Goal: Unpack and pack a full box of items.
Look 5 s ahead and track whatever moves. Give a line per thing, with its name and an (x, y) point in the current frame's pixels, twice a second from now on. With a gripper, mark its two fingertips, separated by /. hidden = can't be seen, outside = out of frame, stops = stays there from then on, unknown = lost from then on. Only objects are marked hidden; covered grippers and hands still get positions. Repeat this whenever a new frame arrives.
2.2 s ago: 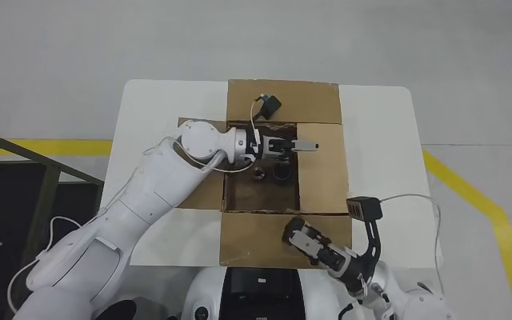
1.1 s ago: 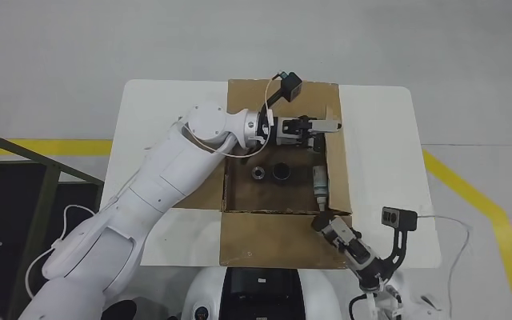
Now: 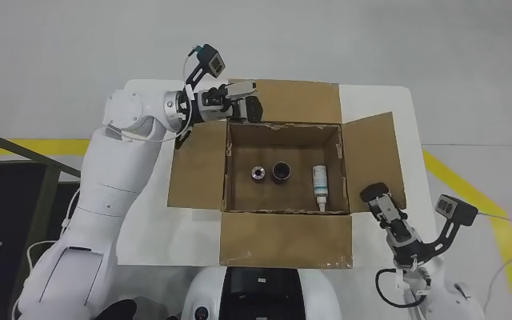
cardboard box: (285, 168) (285, 168) (285, 168) (282, 168) (267, 165) (261, 164) stops
dark metal cylinder: (281, 172) (281, 172) (281, 172) (278, 172) (264, 170) (258, 169) stops
white plastic bottle: (320, 186) (320, 186) (320, 186) (316, 186) (298, 184) (293, 183) (297, 183) stops
small silver metal ring: (258, 173) (258, 173) (258, 173) (255, 172) (241, 170) (236, 170) stops
robot's left gripper: (261, 112)/(254, 87) (215, 103)/(201, 77) (179, 98)/(161, 70) (166, 105)/(149, 76) (154, 108)/(133, 80) stops
robot's right gripper: (382, 198)/(368, 182) (375, 182)/(372, 176) (354, 179)/(363, 177) (337, 173)/(347, 172) (321, 172)/(330, 169) (323, 161)/(341, 151) (258, 168)/(286, 141) (231, 180)/(265, 151) (231, 180)/(264, 151) (231, 193)/(261, 154) (239, 192)/(267, 154)

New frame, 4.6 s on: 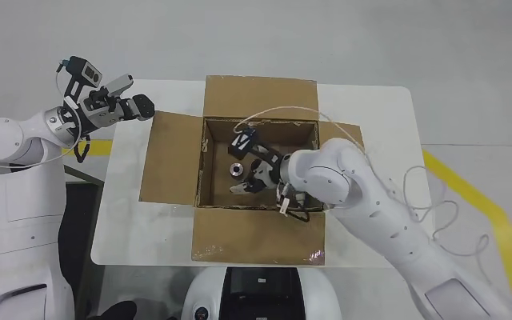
dark metal cylinder: (258, 169) (258, 169) (258, 169) (258, 168) (255, 164) (259, 155) (276, 149) (302, 145) (339, 144) (380, 151) (390, 164)
robot's right gripper: (230, 193)/(259, 154) (241, 191)/(269, 153) (244, 190)/(272, 155) (245, 183)/(264, 161) (246, 175)/(258, 159) (247, 165)/(262, 148) (262, 162)/(280, 144) (288, 156)/(307, 138) (325, 149)/(347, 134) (366, 156)/(392, 144) (377, 166)/(403, 157)

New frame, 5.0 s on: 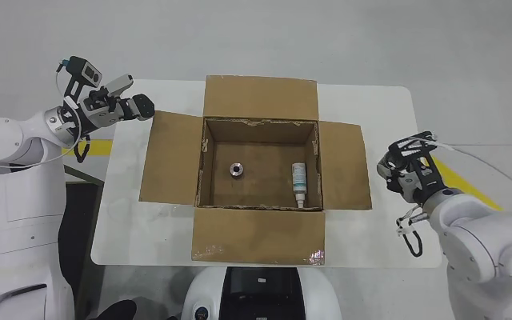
dark metal cylinder: (390, 164) (389, 165) (390, 178) (389, 180) (387, 176) (386, 179) (386, 180) hidden (386, 180) hidden hidden
robot's right gripper: (377, 166)/(403, 157) (376, 166)/(401, 157) (378, 183)/(402, 178) (377, 178)/(400, 176) (375, 175)/(397, 173) (370, 179)/(402, 179) (380, 168)/(439, 168) (361, 138)/(426, 127) (306, 154)/(360, 130) (273, 170)/(318, 136) (253, 178)/(291, 143)

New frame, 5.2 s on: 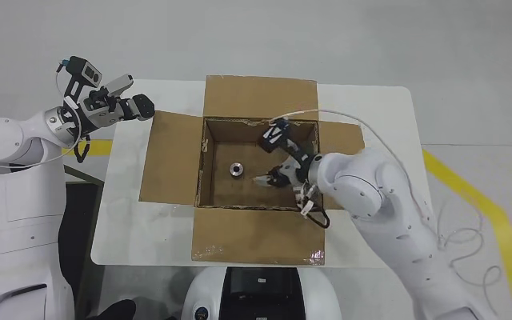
white plastic bottle: (299, 183) (299, 183) (300, 184) (302, 184) (300, 184) (295, 185) (293, 185) (292, 185) (283, 185) (281, 185) (279, 183)
robot's right gripper: (252, 183)/(287, 146) (260, 183)/(300, 158) (260, 187)/(303, 171) (260, 188)/(303, 176) (256, 181)/(300, 170) (260, 188)/(303, 177) (250, 187)/(292, 178) (257, 192)/(299, 182) (255, 196)/(296, 185) (259, 202)/(296, 188) (272, 198)/(282, 194)

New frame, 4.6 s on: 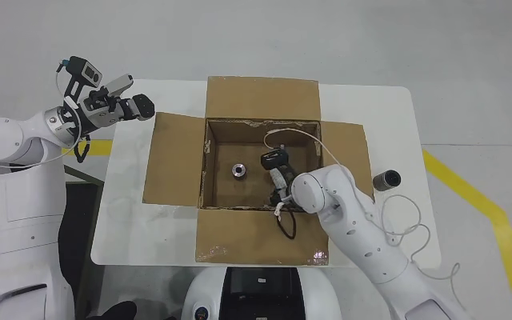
white plastic bottle: (282, 185) (278, 183) (275, 181) (274, 178) (277, 165) (276, 164) (273, 171) (273, 173) (273, 174) (270, 170) (282, 149)
robot's right gripper: (262, 202)/(293, 191) (271, 195)/(281, 191) (267, 178)/(278, 173) (267, 175)/(277, 171) (267, 163)/(277, 158) (272, 160)/(282, 154) (267, 169)/(277, 163) (256, 179)/(289, 161) (252, 188)/(290, 165) (263, 175)/(273, 169) (271, 153)/(282, 146)

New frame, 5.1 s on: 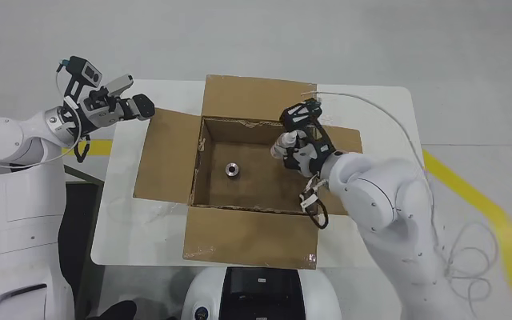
white plastic bottle: (286, 144) (332, 149) (378, 154) (424, 158) (419, 192) (406, 219) (390, 215) (389, 200) stops
robot's right gripper: (277, 148)/(288, 142) (305, 136)/(319, 131) (368, 137)/(382, 134) (416, 158)/(431, 156) (417, 192)/(430, 191) (399, 218)/(411, 217) (381, 214)/(393, 212) (379, 200)/(391, 198) (380, 199)/(395, 197) (373, 202)/(427, 197) (375, 176)/(436, 161)

